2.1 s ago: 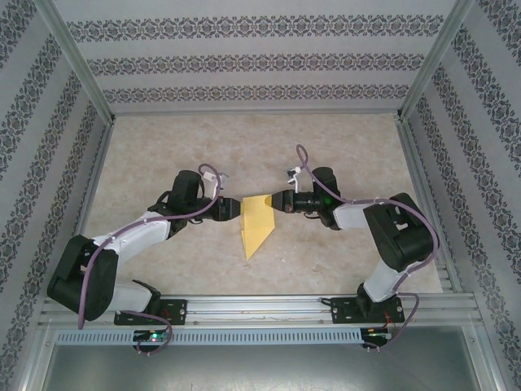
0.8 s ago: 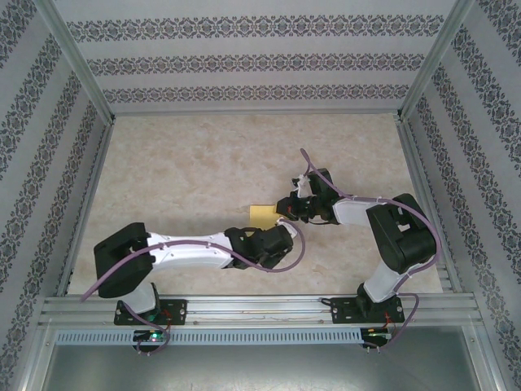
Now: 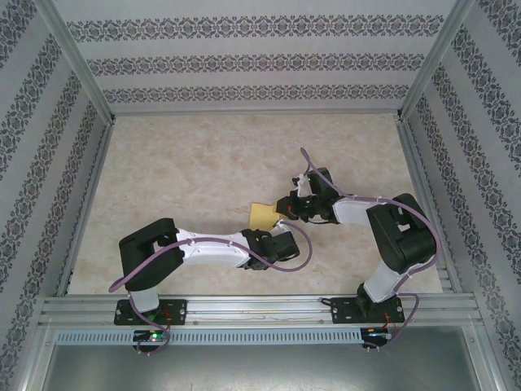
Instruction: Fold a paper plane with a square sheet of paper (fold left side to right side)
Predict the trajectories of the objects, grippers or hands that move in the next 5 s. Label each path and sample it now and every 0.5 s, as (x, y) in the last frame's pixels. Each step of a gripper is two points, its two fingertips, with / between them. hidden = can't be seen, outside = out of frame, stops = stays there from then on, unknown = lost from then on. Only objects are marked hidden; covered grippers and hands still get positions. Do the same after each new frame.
robot's left gripper: (262, 243)/(264, 245) (259, 244)/(259, 244) (259, 239)/(259, 239) (265, 237)/(265, 237) (265, 234)/(265, 234) (266, 235)/(266, 235) (265, 233)/(265, 233) (265, 233)/(265, 233) (264, 235)/(265, 234) (258, 232)/(262, 230) (261, 230)/(262, 230)
robot's right gripper: (274, 210)/(274, 210) (287, 203)/(291, 206) (302, 208)/(310, 211) (295, 215)/(303, 218) (281, 217)/(289, 221) (275, 219)/(282, 222) (271, 218)/(277, 221) stops

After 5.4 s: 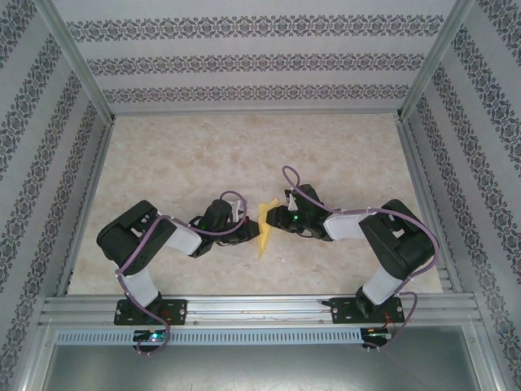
robot's left gripper: (261, 230)/(261, 230) (261, 229)/(261, 229) (261, 229)/(261, 229) (262, 230)/(262, 230) (262, 229)/(262, 229) (261, 229)/(261, 229) (261, 229)/(261, 229) (254, 226)/(257, 224) (269, 228)/(269, 228) (268, 238)/(269, 238) (267, 241)/(267, 241)

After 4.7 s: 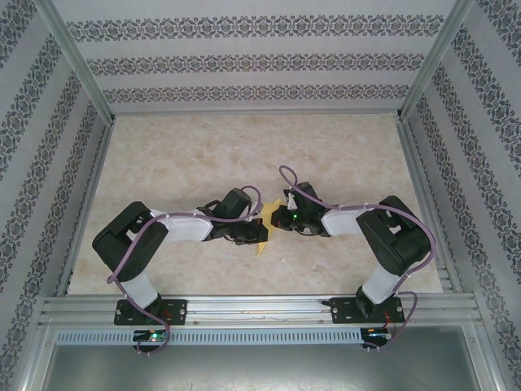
robot's right gripper: (273, 221)/(273, 221) (273, 221)/(273, 221) (273, 219)/(273, 219) (271, 217)/(272, 217) (268, 224)/(268, 224) (270, 223)/(270, 223) (276, 215)/(276, 215) (282, 208)/(282, 208) (288, 200)/(288, 200) (296, 192)/(296, 192) (295, 205)/(296, 205)

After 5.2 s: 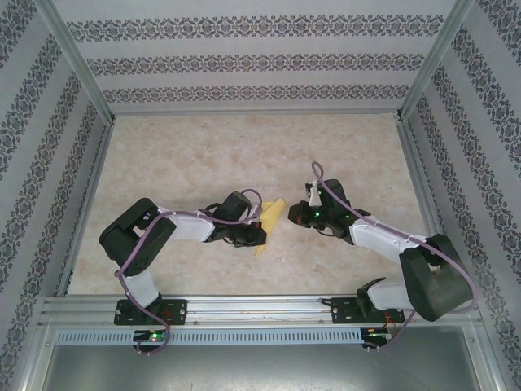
robot's left gripper: (265, 242)/(265, 242) (265, 242)/(265, 242) (265, 242)/(265, 242) (265, 242)/(265, 242) (268, 242)/(269, 242) (267, 246)/(267, 245) (263, 249)/(264, 249) (263, 250)/(264, 249) (262, 251)/(263, 251) (262, 252)/(262, 252) (258, 255)/(258, 255)
robot's right gripper: (288, 214)/(288, 214) (274, 222)/(274, 222) (266, 220)/(267, 220) stops

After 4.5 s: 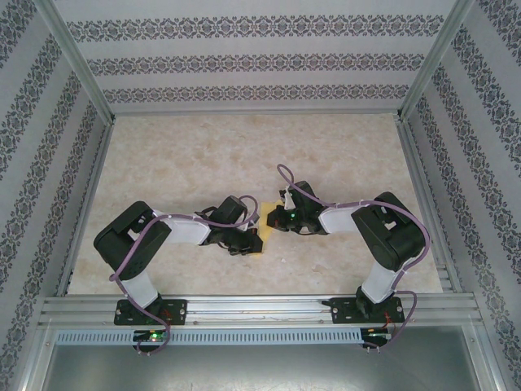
robot's left gripper: (262, 252)/(262, 252) (258, 255)/(258, 255) (255, 251)/(256, 251) (264, 243)/(264, 243) (262, 246)/(262, 246) (262, 246)/(262, 246) (260, 246)/(260, 246) (273, 232)/(273, 232) (274, 234)/(274, 234) (272, 233)/(272, 233) (270, 237)/(270, 237)
robot's right gripper: (268, 223)/(268, 223) (268, 223)/(268, 223) (268, 223)/(268, 223) (268, 223)/(268, 223) (268, 220)/(268, 220) (272, 212)/(272, 213) stops

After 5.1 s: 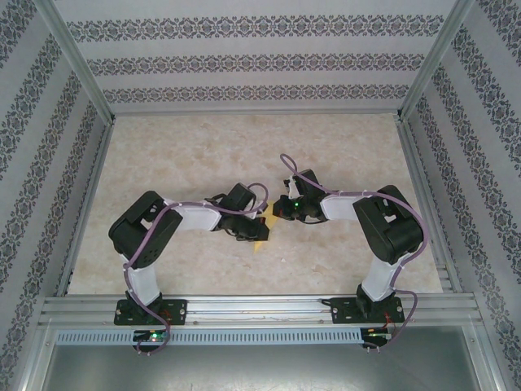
robot's left gripper: (268, 239)/(268, 239) (260, 248)/(260, 248) (254, 255)/(254, 255) (264, 233)/(264, 233) (260, 238)/(260, 238) stops
robot's right gripper: (275, 213)/(275, 213) (275, 213)/(275, 213) (275, 213)/(275, 213) (275, 213)/(275, 213) (275, 213)/(276, 213) (279, 203)/(279, 203) (269, 224)/(269, 224) (267, 230)/(267, 230) (272, 226)/(272, 226) (274, 218)/(274, 218) (267, 221)/(268, 221)

